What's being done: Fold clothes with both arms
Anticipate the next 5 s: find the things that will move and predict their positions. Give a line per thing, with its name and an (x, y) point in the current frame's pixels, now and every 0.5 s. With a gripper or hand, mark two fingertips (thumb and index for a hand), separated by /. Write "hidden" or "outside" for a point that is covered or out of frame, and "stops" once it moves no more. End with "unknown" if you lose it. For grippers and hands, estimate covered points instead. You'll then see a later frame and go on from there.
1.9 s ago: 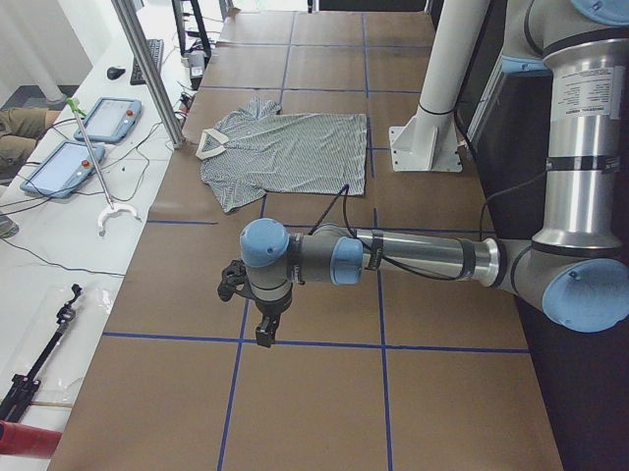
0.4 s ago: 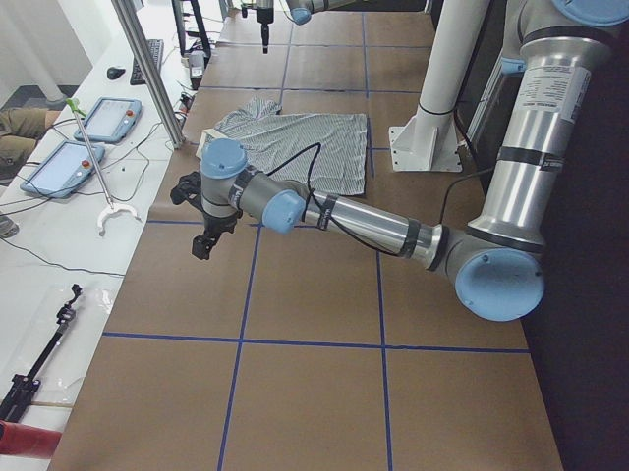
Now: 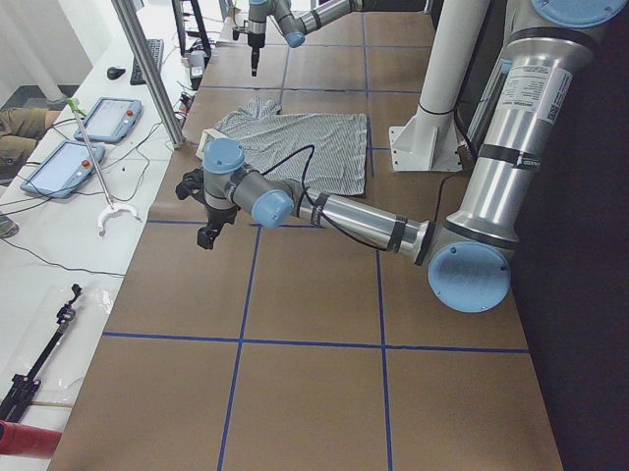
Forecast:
robot's left gripper: (210, 247)/(230, 224) (210, 242)/(229, 219) (209, 239)/(228, 217) (208, 239)/(227, 216) (207, 236)/(226, 214) (206, 235)/(226, 213) (206, 237)/(225, 214) (205, 234)/(224, 212) (209, 217)/(222, 195) (217, 210)/(222, 189) (225, 212)/(229, 193)
robot's right gripper: (256, 78)/(257, 71) (255, 97)/(256, 87) (256, 103)/(257, 93) (257, 103)/(257, 98) (255, 101)/(255, 100) (255, 100)/(255, 100) (246, 114)/(246, 114) (243, 126)/(242, 123) (248, 124)/(250, 114) (266, 94)/(270, 84) (273, 77)/(275, 68)

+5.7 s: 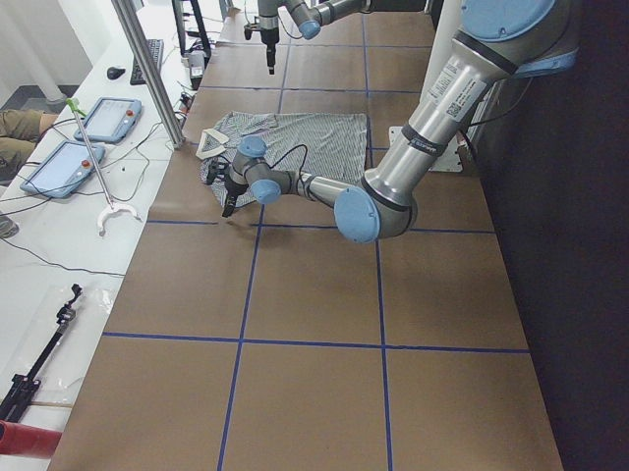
robot's left gripper: (226, 216)/(230, 198) (226, 216)/(230, 200) (228, 205)/(228, 205) (232, 180)/(232, 180) (245, 152)/(245, 151) (245, 158)/(245, 154) (253, 154)/(254, 136) (282, 154)/(283, 134) (295, 165)/(298, 145) (298, 172)/(301, 151) (300, 171)/(302, 151)
robot's right gripper: (274, 76)/(275, 67) (274, 76)/(275, 67) (273, 76)/(275, 67) (273, 76)/(275, 67) (274, 76)/(275, 67) (274, 77)/(275, 68) (277, 78)/(278, 69) (307, 86)/(309, 77) (334, 104)/(337, 95) (350, 114)/(353, 103) (358, 117)/(360, 105)

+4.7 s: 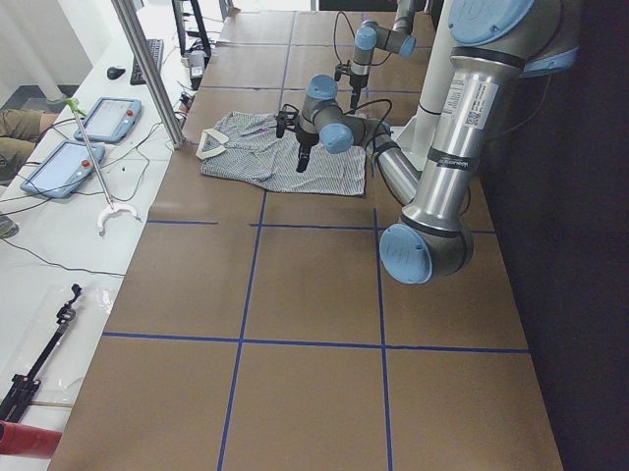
robot's left gripper: (299, 172)/(302, 151) (300, 171)/(302, 151) (300, 170)/(303, 149) (300, 169)/(303, 149) (300, 169)/(303, 148) (311, 174)/(311, 153) (350, 190)/(343, 171) (369, 192)/(361, 175) (369, 197)/(361, 181) (368, 197)/(361, 184) (363, 191)/(362, 189)
robot's right gripper: (353, 115)/(356, 104) (362, 119)/(363, 107) (364, 122)/(365, 110) (364, 122)/(365, 113) (365, 118)/(365, 117) (362, 115)/(362, 115) (360, 114)/(360, 114) stops

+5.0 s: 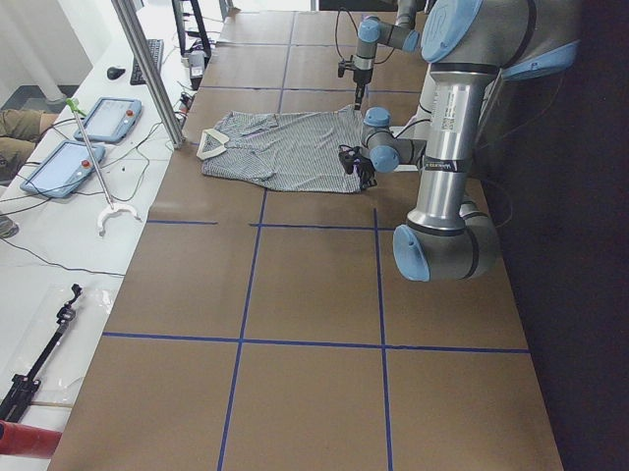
striped polo shirt: (286, 151) (290, 148) (303, 145) (321, 144) (315, 146) (304, 149) (295, 150) (289, 151) stops
robot's left gripper: (363, 190)/(362, 189) (365, 178)/(365, 178) (383, 162)/(383, 161) (405, 151)/(405, 150) (380, 146)/(380, 146) (336, 157)/(336, 156) (308, 163)/(308, 163) (278, 175)/(278, 175) (271, 186)/(271, 186) (263, 184)/(263, 183) (259, 177)/(259, 177)
robot's right gripper: (358, 111)/(358, 110) (360, 106)/(360, 106) (372, 93)/(372, 93) (388, 87)/(388, 87) (362, 88)/(362, 87) (319, 92)/(319, 92) (292, 93)/(292, 93) (271, 102)/(271, 101) (265, 103)/(265, 102) (261, 103)/(261, 103) (259, 103)/(259, 103)

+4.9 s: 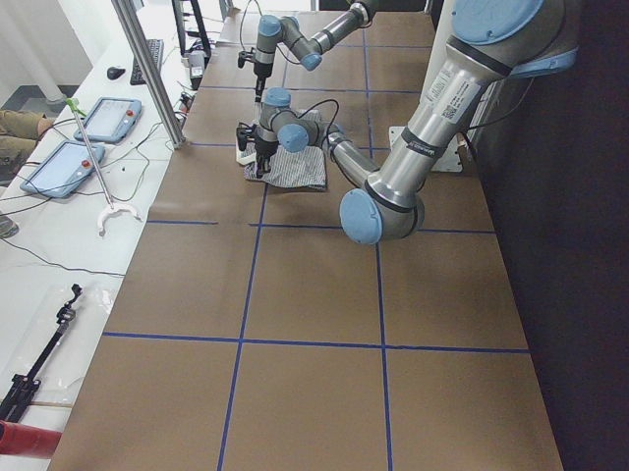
robot's left gripper: (260, 178)/(260, 178) (257, 177)/(257, 176) (256, 175)/(256, 173) (258, 179)/(255, 164) (259, 174)/(257, 156) (262, 170)/(260, 152) (266, 171)/(264, 153) stops
robot's right gripper: (260, 103)/(260, 103) (259, 104)/(259, 104) (259, 105)/(259, 105) (261, 110)/(262, 105) (275, 112)/(277, 103) (301, 110)/(305, 101) (315, 115)/(319, 104) (320, 118)/(323, 107) (315, 117)/(320, 105) stops

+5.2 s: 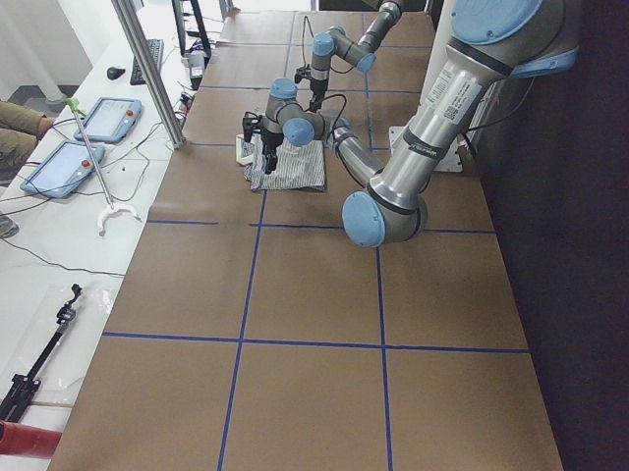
striped polo shirt: (285, 151) (286, 151) (287, 149) (295, 144) (318, 133) (329, 129) (334, 126) stops
hand on the right: outside outside outside (46, 54)/(50, 61) (73, 51)/(77, 56) (83, 49)/(86, 55) (71, 42)/(74, 48) (41, 32)/(45, 38) (19, 24)/(24, 31) (22, 26)/(27, 32) (24, 29)/(30, 34)
robot's left gripper: (268, 174)/(265, 156) (268, 173)/(266, 155) (268, 171)/(266, 153) (269, 165)/(267, 147) (270, 162)/(268, 143) (272, 161)/(271, 142) (296, 162)/(292, 144) (343, 167)/(333, 151) (366, 167)/(354, 153) stops
robot's right gripper: (315, 118)/(320, 109) (318, 116)/(318, 115) (321, 114)/(321, 114) (335, 107)/(335, 106) (364, 98)/(364, 97) (377, 92)/(378, 90) (370, 97)/(376, 86) (347, 92)/(353, 80) (337, 88)/(342, 77) stops

